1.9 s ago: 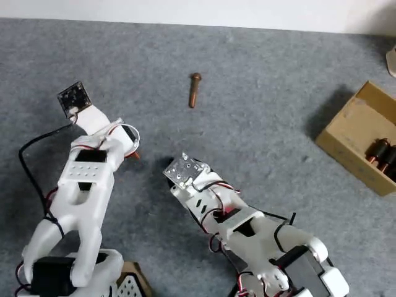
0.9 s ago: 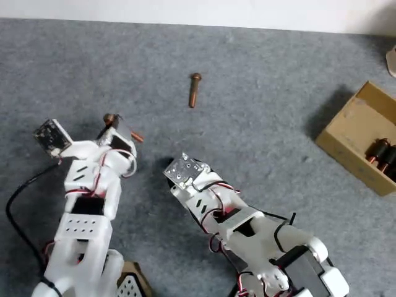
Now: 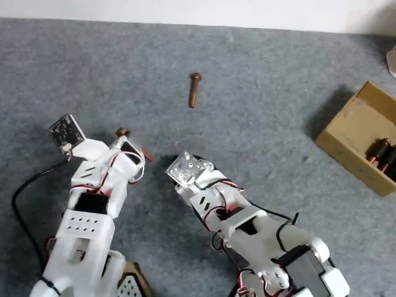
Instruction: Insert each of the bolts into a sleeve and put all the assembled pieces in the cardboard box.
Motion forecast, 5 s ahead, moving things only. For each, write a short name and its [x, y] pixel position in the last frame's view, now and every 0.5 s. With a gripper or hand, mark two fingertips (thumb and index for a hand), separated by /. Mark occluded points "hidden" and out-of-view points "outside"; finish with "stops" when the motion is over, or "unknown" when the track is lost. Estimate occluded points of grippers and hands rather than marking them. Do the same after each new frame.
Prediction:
copper bolt: [135, 144] [141, 145] [141, 143] [142, 141] [143, 141] [148, 145] [143, 144] [143, 143] [148, 145] [148, 145] [157, 153]
black sleeve: hidden hidden hidden hidden [176, 171] [174, 169] [173, 169] [168, 172] [167, 173] [166, 168] [168, 166]
left gripper: [126, 138]/[131, 133] [132, 138]/[137, 132] [133, 136]/[139, 130] [134, 134]/[140, 128] [136, 134]/[143, 129] [141, 137]/[148, 132] [134, 135]/[141, 130] [135, 135]/[141, 130] [141, 136]/[148, 132] [141, 137]/[148, 132] [150, 146]/[157, 141]
right gripper: [171, 170]/[180, 161] [171, 170]/[180, 161] [170, 170]/[179, 162] [169, 170]/[178, 162] [168, 170]/[176, 162] [165, 168]/[174, 160] [163, 168]/[173, 160] [159, 172]/[168, 164] [158, 173]/[167, 165] [157, 168]/[167, 160] [158, 166]/[168, 157]

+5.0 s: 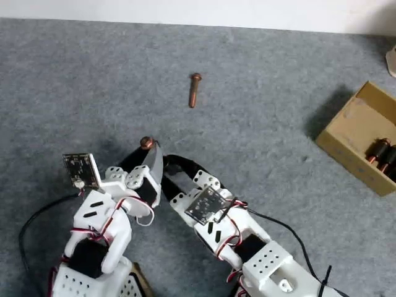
copper bolt: [157, 153] [132, 140] [137, 144] [140, 146] [147, 150] [150, 155] [163, 157] [164, 150] [165, 153] [167, 156] [176, 156]
black sleeve: [168, 166] [168, 167] [168, 168] [168, 168] [168, 168] [168, 170] [170, 168] [172, 164] [172, 164] [172, 164] [180, 163]
left gripper: [150, 146]/[157, 141] [123, 132]/[130, 127] [128, 136]/[135, 130] [132, 137]/[139, 132] [140, 142]/[147, 137] [144, 149]/[152, 144] [157, 148]/[163, 144] [158, 142]/[165, 138] [157, 143]/[188, 144] [157, 145]/[210, 162] [158, 148]/[220, 178]
right gripper: [158, 166]/[168, 157] [158, 166]/[168, 158] [158, 167]/[168, 159] [158, 168]/[168, 159] [158, 168]/[168, 159] [157, 170]/[168, 161] [160, 167]/[171, 158] [162, 164]/[173, 156] [163, 163]/[174, 155] [164, 162]/[174, 154] [171, 160]/[182, 153]

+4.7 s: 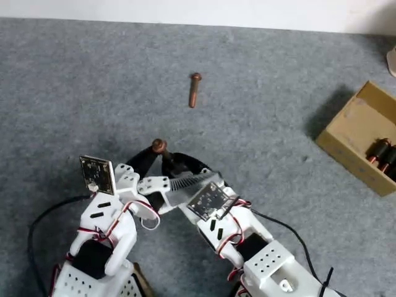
copper bolt: [167, 157] [182, 156] [197, 155] [218, 149] [265, 121] [304, 114] [335, 108] hidden hidden hidden hidden
black sleeve: [172, 165] [185, 161] [198, 158] [217, 150] [264, 125] [303, 116] [334, 110] hidden hidden hidden hidden
left gripper: [157, 147]/[219, 173] [158, 149]/[221, 181] [159, 151]/[223, 189] [161, 153]/[225, 196] [165, 157]/[225, 197] [166, 157]/[219, 183] [166, 157]/[215, 172] stops
right gripper: [164, 162]/[174, 155] [176, 158]/[188, 151] [189, 155]/[201, 148] [208, 146]/[221, 140] [256, 121]/[271, 119] [294, 111]/[309, 112] [332, 105]/[346, 109] [367, 116]/[380, 122] [379, 127]/[392, 134] [375, 137]/[388, 144] [369, 138]/[383, 146]

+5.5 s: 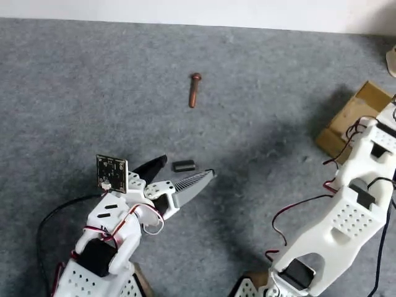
left gripper: [166, 157]/[215, 172] [165, 157]/[213, 171] [163, 155]/[204, 164] [160, 152]/[200, 160] [163, 153]/[204, 161] [172, 139]/[213, 147] [162, 119]/[204, 122] [147, 98]/[190, 95] [141, 90]/[183, 86] [139, 87]/[179, 85] [145, 95]/[183, 94]
right gripper: [361, 129]/[377, 138] [354, 119]/[370, 127] [333, 117]/[350, 123] [306, 137]/[323, 140] [287, 161]/[301, 164] [280, 164]/[292, 166] [274, 165]/[285, 167] [268, 168]/[277, 169] [267, 168]/[276, 169] stops
hand on the left: outside outside outside outside outside outside outside outside outside [124, 296]/[128, 287] [146, 296]/[152, 283]

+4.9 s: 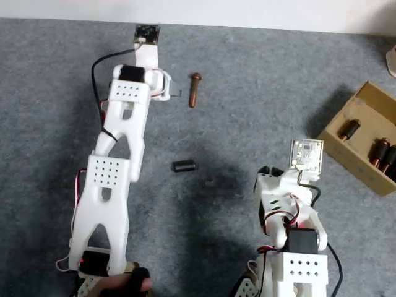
left gripper: [143, 94]/[181, 93] [151, 96]/[186, 97] [152, 95]/[178, 95] [153, 95]/[177, 95] [154, 95]/[175, 95] [148, 95]/[168, 95] [136, 95]/[156, 97] stops
right gripper: [266, 167]/[274, 168] [265, 167]/[273, 169] [257, 170]/[265, 170] [257, 169]/[266, 170] [257, 169]/[266, 170] [253, 166]/[267, 166] [237, 149]/[254, 148] [225, 125]/[246, 123] [210, 110]/[231, 106] [203, 100]/[224, 97] [197, 94]/[218, 90]
hand on the left: [144, 296]/[149, 284] [155, 296]/[161, 278] [158, 295]/[160, 272] [148, 296]/[148, 277] [138, 296]/[136, 283] [115, 296]/[113, 287] [106, 296]/[109, 290] [105, 296]/[107, 291] [101, 296]/[104, 290] [102, 296]/[105, 290] [104, 296]/[107, 290]
hand on the right: outside outside outside outside outside outside outside outside outside [219, 296]/[211, 288] [212, 291]/[211, 276]

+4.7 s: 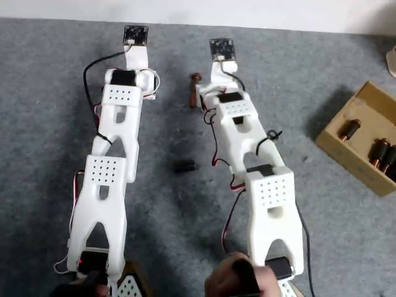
right gripper: [200, 97]/[222, 93] [195, 91]/[216, 88] [194, 92]/[215, 89] [194, 92]/[215, 89] [193, 93]/[213, 90] [191, 94]/[211, 91] [190, 95]/[210, 92] [190, 93]/[210, 90] [190, 94]/[211, 91] stops
hand on the left: [103, 296]/[106, 290] [105, 296]/[108, 290] [108, 296]/[109, 289] [109, 296]/[109, 288] [110, 296]/[110, 288] stops
hand on the right: [213, 295]/[209, 283] [211, 288]/[212, 271] [210, 287]/[211, 271] [210, 287]/[210, 271] [208, 290]/[209, 275] [206, 293]/[209, 281] [204, 296]/[208, 285] [202, 296]/[206, 285] [203, 296]/[207, 287] [215, 296]/[217, 286] [218, 296]/[220, 286]

